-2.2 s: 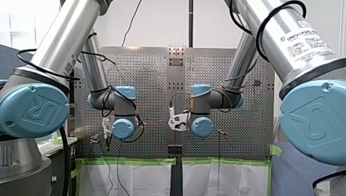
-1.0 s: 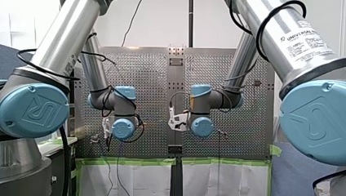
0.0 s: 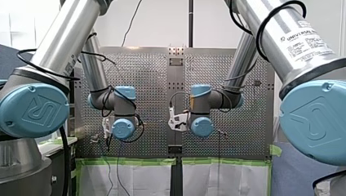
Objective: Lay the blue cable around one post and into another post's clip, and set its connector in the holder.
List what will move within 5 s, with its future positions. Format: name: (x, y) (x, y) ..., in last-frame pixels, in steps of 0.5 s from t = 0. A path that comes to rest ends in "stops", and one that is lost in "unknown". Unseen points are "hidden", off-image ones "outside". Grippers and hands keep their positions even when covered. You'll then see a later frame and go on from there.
blue cable: (119, 160) (119, 160) (119, 160) (119, 160) (119, 160) (119, 160) (118, 160) (117, 159) (120, 156) (122, 149) (120, 142)
robot's left gripper: (136, 119) (136, 119) (136, 119) (136, 119) (136, 119) (136, 119) (134, 119) (134, 119) (137, 113) (134, 102) (125, 91)
robot's right gripper: (188, 116) (188, 116) (188, 116) (188, 116) (188, 116) (188, 116) (192, 125) (193, 129) (190, 116) (188, 93) (183, 77)

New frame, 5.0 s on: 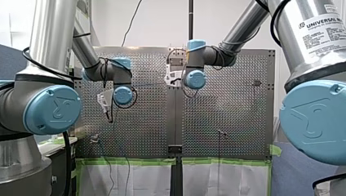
blue cable: (120, 142) (119, 136) (115, 129) (110, 123) (105, 119) (103, 115) (102, 111) (103, 109) stops
robot's left gripper: (125, 91) (118, 79) (112, 68) (107, 57) (102, 48) (97, 44) (90, 49) (85, 54) (92, 57) (97, 64) (98, 66)
robot's right gripper: (183, 77) (178, 70) (173, 62) (167, 51) (161, 50) (161, 46) (161, 54) (165, 57) (170, 58) (173, 62) (175, 71)

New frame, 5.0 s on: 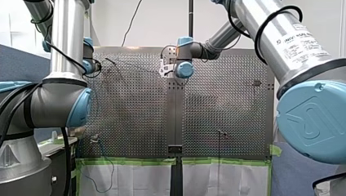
blue cable: (105, 109) (106, 111) (108, 112) (109, 110) (114, 108) (119, 105) (128, 104) (136, 106) (142, 106) (147, 105) (150, 106)
robot's left gripper: (98, 66) (98, 66) (100, 67) (99, 68) (102, 74) stops
robot's right gripper: (175, 71) (179, 81) (186, 89) (197, 96) (209, 103) (221, 111) (232, 133) (245, 151) (252, 155) (262, 158) (272, 166)

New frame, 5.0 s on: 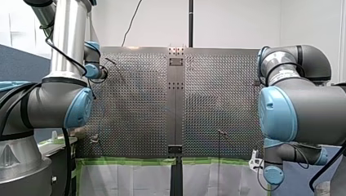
blue cable: (150, 106) (152, 108) (151, 112) (150, 115) stops
robot's left gripper: (104, 74) (104, 74) (105, 75) (103, 75) (102, 78) (104, 87) (102, 91) (106, 87) (103, 78) (100, 78) (96, 76)
robot's right gripper: (272, 166) (281, 172) (270, 158) (264, 149) (260, 145) (260, 145) (260, 145) (259, 145) stops

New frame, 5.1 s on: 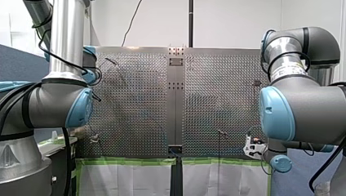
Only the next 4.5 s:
robot's left gripper: (95, 74) (96, 71) (99, 69) (97, 67) (92, 54) (100, 36) (106, 31) (109, 42) (108, 47) (107, 51)

